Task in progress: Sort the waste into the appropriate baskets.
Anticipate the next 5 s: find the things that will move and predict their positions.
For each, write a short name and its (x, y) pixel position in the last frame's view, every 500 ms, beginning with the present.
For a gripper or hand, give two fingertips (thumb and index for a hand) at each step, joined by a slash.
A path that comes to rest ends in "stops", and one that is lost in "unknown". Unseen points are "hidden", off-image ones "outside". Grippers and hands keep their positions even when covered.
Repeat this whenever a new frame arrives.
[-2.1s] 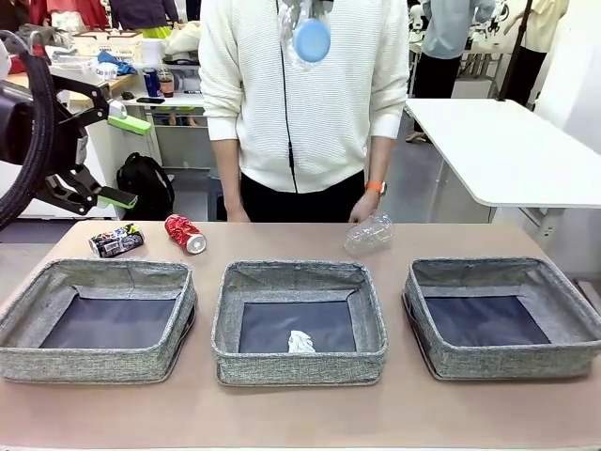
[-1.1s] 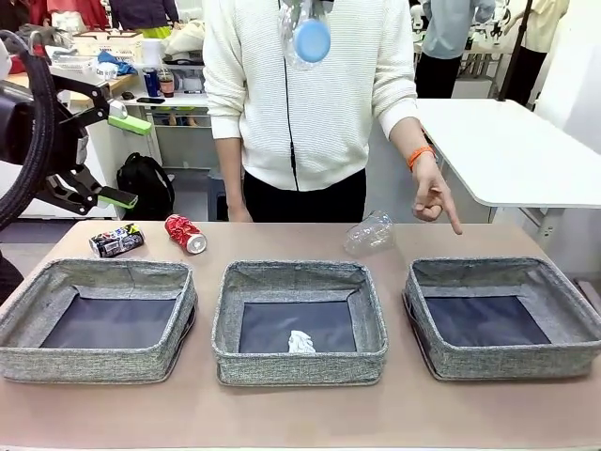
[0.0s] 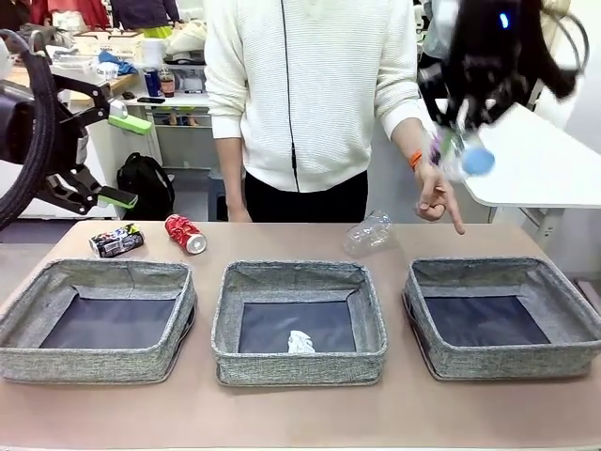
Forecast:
clear plastic bottle with blue cap: (458, 155) (464, 208) (470, 261) (476, 314) (457, 312) stops
hand on the left: (250, 225)/(242, 238) (250, 225)/(243, 238) (251, 225)/(244, 238) (252, 225)/(244, 238) (250, 225)/(242, 238) (237, 225)/(230, 237) (232, 225)/(225, 237) (233, 225)/(226, 237) (242, 225)/(235, 237) (252, 225)/(244, 237) (244, 216)/(231, 230)
hand on the right: (422, 209)/(462, 234) (421, 209)/(461, 235) (420, 209)/(460, 235) (419, 210)/(459, 236) (418, 209)/(457, 234) (347, 207)/(352, 220) (344, 225)/(350, 236) (340, 226)/(347, 237) (346, 227)/(353, 238) stops
robot's right gripper: (457, 155)/(447, 154) (510, 288)/(501, 286) (503, 295)/(488, 289) (509, 290)/(475, 275) (508, 278)/(458, 247) (497, 230)/(463, 180) (455, 143)/(453, 60) (432, 168)/(422, 91) (438, 164)/(431, 84) stops

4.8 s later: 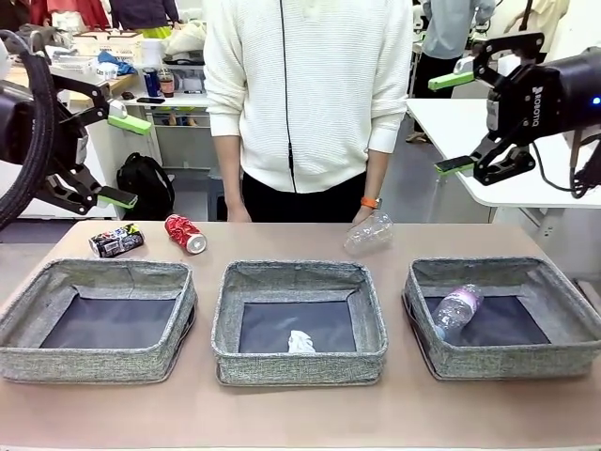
hand on the left: (251, 225)/(243, 237) (233, 204)/(214, 220) (223, 192)/(197, 211) (223, 192)/(198, 211) (224, 192)/(198, 211) (225, 192)/(199, 210) (226, 192)/(200, 210) (226, 192)/(202, 210) (227, 191)/(203, 210) stops
robot's left gripper: (148, 133)/(135, 197) (148, 133)/(135, 197) (148, 133)/(135, 197) (149, 135)/(134, 197) (151, 151)/(111, 176) (146, 164)/(102, 184) (172, 209)/(132, 226) (180, 215)/(143, 230) (190, 220)/(157, 235) (196, 225)/(164, 241) (194, 233)/(170, 244)

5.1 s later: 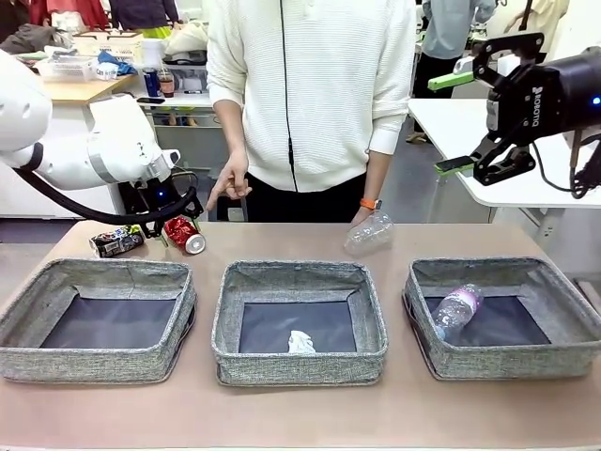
crushed red can: (184, 234) (181, 230) (177, 226) (168, 216) (137, 181) (104, 180) (151, 137) (220, 37) (233, 7) (271, 17) (277, 30)
hand on the left: (229, 191)/(208, 210) (228, 190)/(208, 210) (228, 190)/(208, 210) (229, 195)/(211, 214) (236, 219)/(227, 232) (226, 223)/(220, 235) (228, 223)/(222, 236) (236, 224)/(230, 237) (255, 224)/(247, 236) stops
hand on the right: (350, 228)/(357, 240) (349, 228)/(356, 239) (348, 227)/(354, 238) (345, 226)/(351, 238) (335, 226)/(342, 237) (330, 224)/(337, 236) (331, 226)/(338, 237) (339, 227)/(346, 238) (353, 227)/(359, 239) stops
robot's left gripper: (188, 237)/(175, 243) (183, 239)/(181, 240) (184, 240)/(178, 242) (178, 234)/(178, 234) (157, 199)/(157, 199) (126, 197)/(125, 197) (159, 181)/(158, 181) (248, 84)/(248, 84) (252, 54)/(252, 54) (288, 79)/(288, 79) (290, 96)/(289, 96)
robot's right gripper: (438, 165)/(431, 86) (438, 165)/(431, 86) (438, 165)/(431, 86) (438, 165)/(431, 86) (438, 164)/(431, 85) (438, 165)/(431, 86) (449, 161)/(444, 80) (584, 158)/outside (559, 159)/(572, 69) stops

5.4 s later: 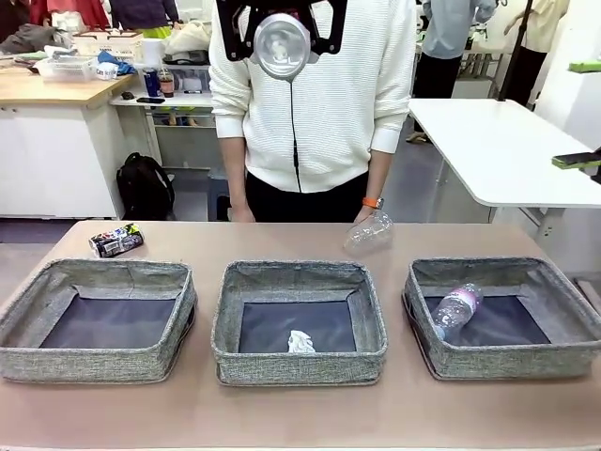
crushed red can: (282, 41) (282, 41) (282, 41) (282, 41) (281, 43) (281, 46) (232, 77) (114, 164) (99, 268) (97, 291) (96, 287)
hand on the left: (254, 224)/(247, 236) (254, 224)/(246, 236) (259, 219)/(252, 231) (195, 203)/(175, 218) (186, 205)/(159, 221) (177, 206)/(143, 223) stops
robot's left gripper: (291, 96)/(290, 96) (291, 96)/(290, 96) (291, 95)/(290, 96) (291, 95)/(290, 96) (291, 95)/(290, 95) (291, 97)/(290, 97) (257, 112)/(257, 112) (128, 189)/(128, 189) (105, 292)/(104, 292) (108, 310)/(107, 310) (129, 290)/(77, 294)

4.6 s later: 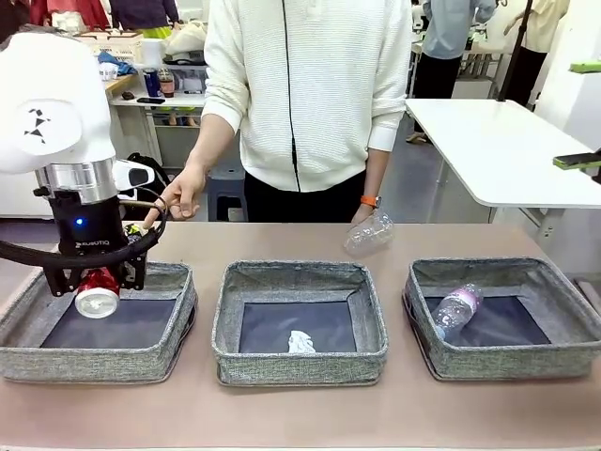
crushed red can: (98, 291) (96, 286) (119, 322) (108, 323) stops
hand on the left: (176, 209)/(145, 227) (176, 209)/(145, 227) (176, 209)/(145, 227) (204, 208)/(183, 224) (255, 211)/(251, 221) (235, 224)/(229, 236) (238, 224)/(231, 236) (254, 225)/(246, 237) stops
hand on the right: (350, 227)/(357, 239) (349, 226)/(356, 238) (349, 226)/(356, 238) (346, 226)/(353, 238) (339, 226)/(346, 238) (338, 226)/(345, 237) (346, 227)/(352, 238) (357, 229)/(364, 241) (355, 227)/(362, 238) (345, 207)/(353, 219) (340, 180)/(361, 208)
robot's left gripper: (109, 307)/(104, 308) (117, 295)/(93, 297) (133, 284)/(79, 289) (158, 256)/(101, 267) (163, 148)/(139, 195) (16, 55)/(50, 139) (29, 41)/(47, 128) (12, 40)/(37, 128) stops

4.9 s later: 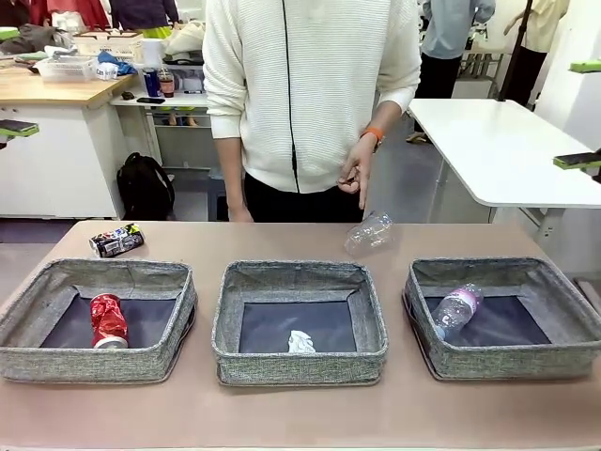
hand on the right: (342, 180)/(362, 209) (334, 177)/(360, 205) (331, 174)/(360, 201) stops
robot's right gripper: (563, 158)/(578, 68) (563, 158)/(578, 68) (527, 175)/(524, 105) (445, 169)/(413, 159) (441, 171)/(409, 162) (390, 188)/(376, 204) (396, 185)/(392, 211) (387, 194)/(387, 220) (369, 209)/(384, 236) (365, 213)/(380, 239) (354, 221)/(369, 245)

